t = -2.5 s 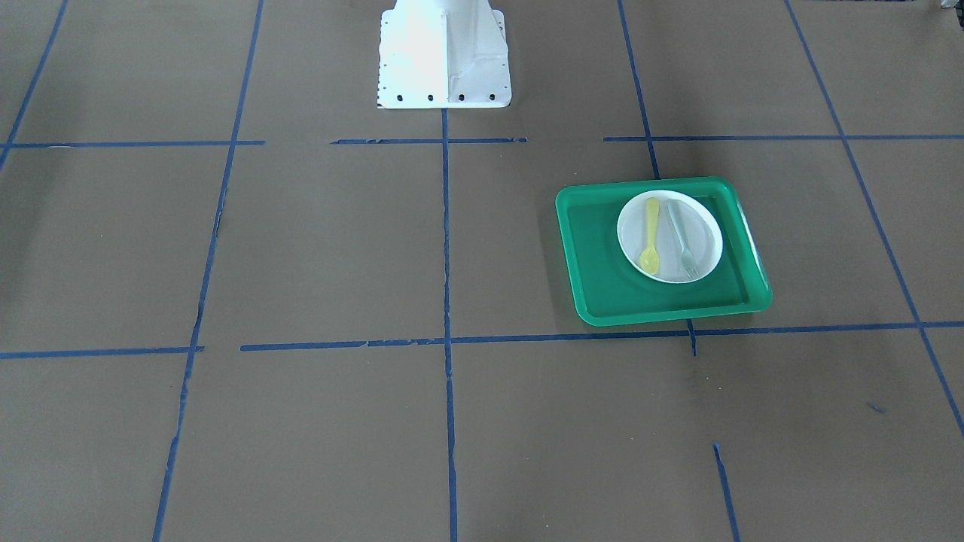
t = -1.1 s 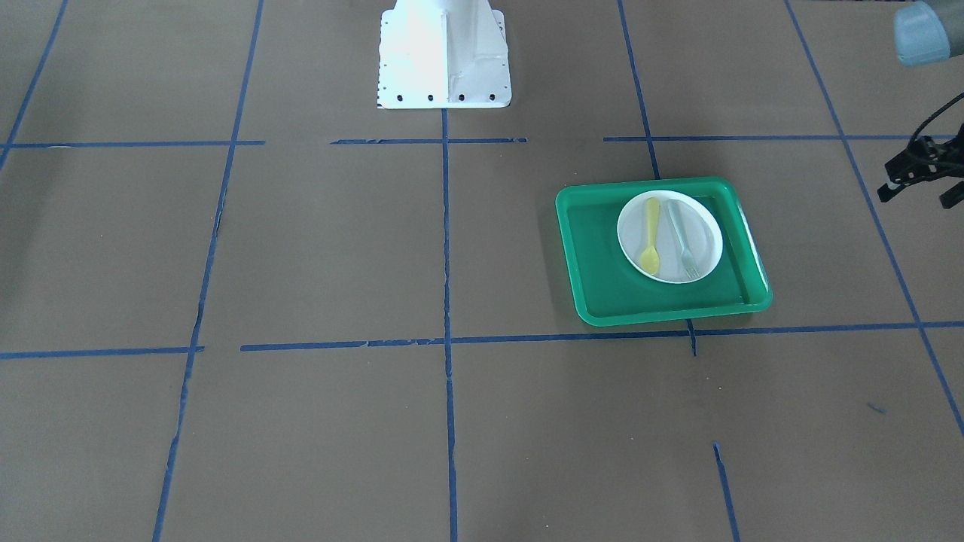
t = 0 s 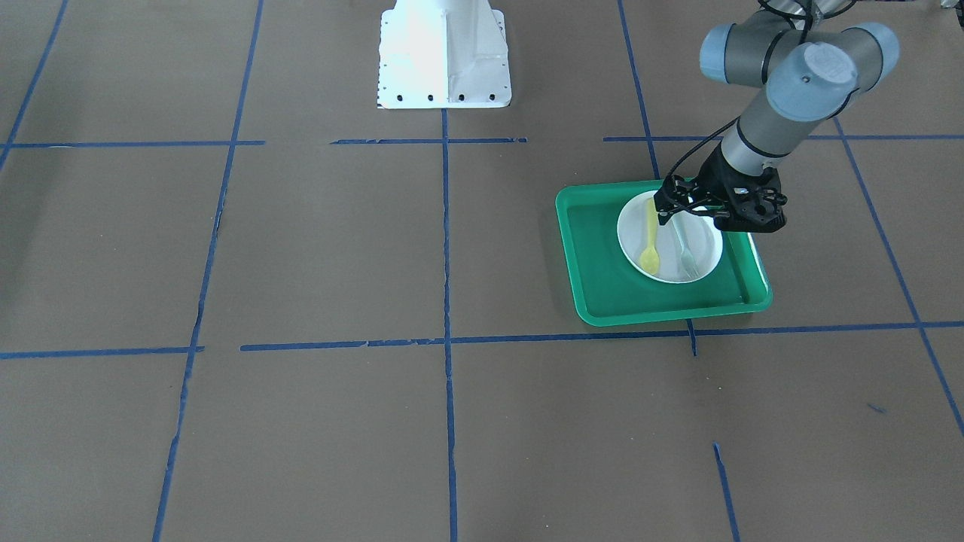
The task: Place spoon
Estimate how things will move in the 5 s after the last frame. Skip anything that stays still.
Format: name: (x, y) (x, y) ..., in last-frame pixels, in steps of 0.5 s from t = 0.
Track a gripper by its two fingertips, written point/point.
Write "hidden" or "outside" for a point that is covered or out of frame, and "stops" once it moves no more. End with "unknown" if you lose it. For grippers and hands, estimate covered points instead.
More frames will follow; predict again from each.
yellow plastic spoon: (651, 238) (651, 238) (651, 238) (651, 238) (651, 238) (651, 238) (655, 238) (676, 233) (697, 227) (645, 226) (615, 232)
robot's left gripper: (714, 224)/(663, 222) (684, 232)/(644, 230) (670, 238)/(636, 236) (669, 242)/(635, 239) (669, 242)/(636, 240) (662, 243)/(639, 241) (656, 241)/(649, 240) (682, 230)/(675, 229) (699, 228)/(690, 228) (639, 226)/(631, 227) (614, 240)/(607, 241)

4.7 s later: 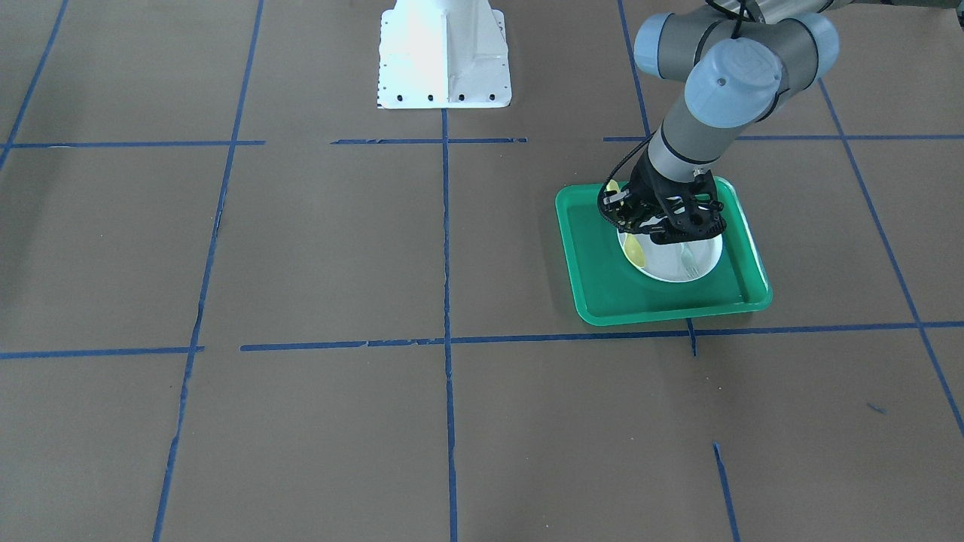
yellow plastic spoon: (625, 226) (610, 236) (598, 244) (593, 248) stops
robot's left gripper: (628, 228)/(620, 229) (607, 242)/(599, 243) (600, 247)/(593, 247) (614, 247)/(579, 248) (655, 229)/(600, 231) (771, 215)/(704, 213) (946, 208)/(871, 198) outside outside outside outside

